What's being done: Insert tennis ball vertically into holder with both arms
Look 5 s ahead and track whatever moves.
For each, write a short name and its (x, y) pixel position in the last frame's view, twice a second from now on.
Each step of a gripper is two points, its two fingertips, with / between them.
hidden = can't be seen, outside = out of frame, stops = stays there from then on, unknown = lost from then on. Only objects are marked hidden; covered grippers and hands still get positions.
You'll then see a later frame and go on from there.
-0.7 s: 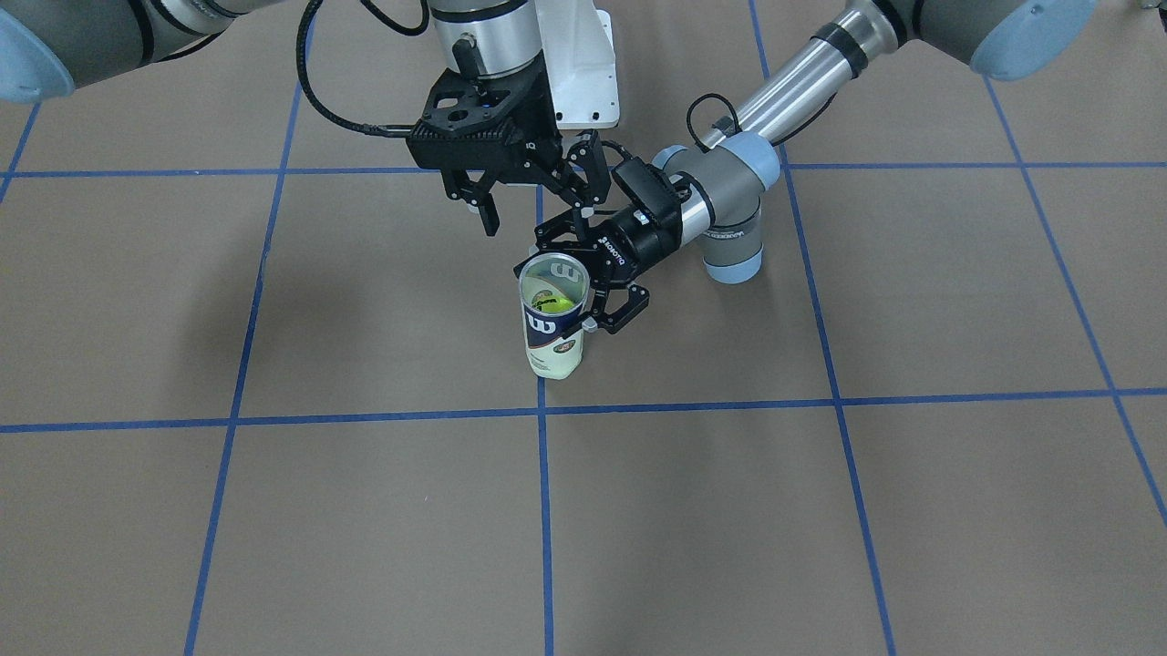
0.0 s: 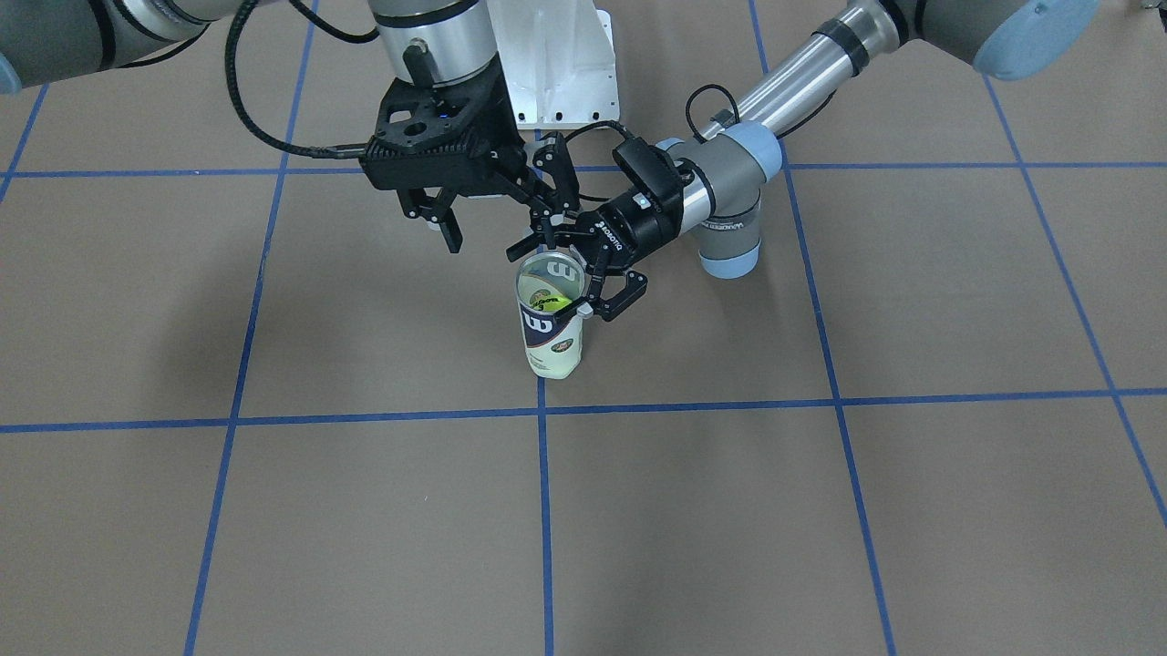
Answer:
robot's left gripper: (552, 318)/(508, 259) (556, 309)/(510, 248) (617, 335)/(565, 274) (745, 387)/(682, 327) (976, 449)/(893, 385) outside/(1123, 367) outside outside outside outside outside
robot's right gripper: (549, 245)/(460, 249) (432, 285)/(335, 295) (167, 352)/(59, 368) outside outside outside stops

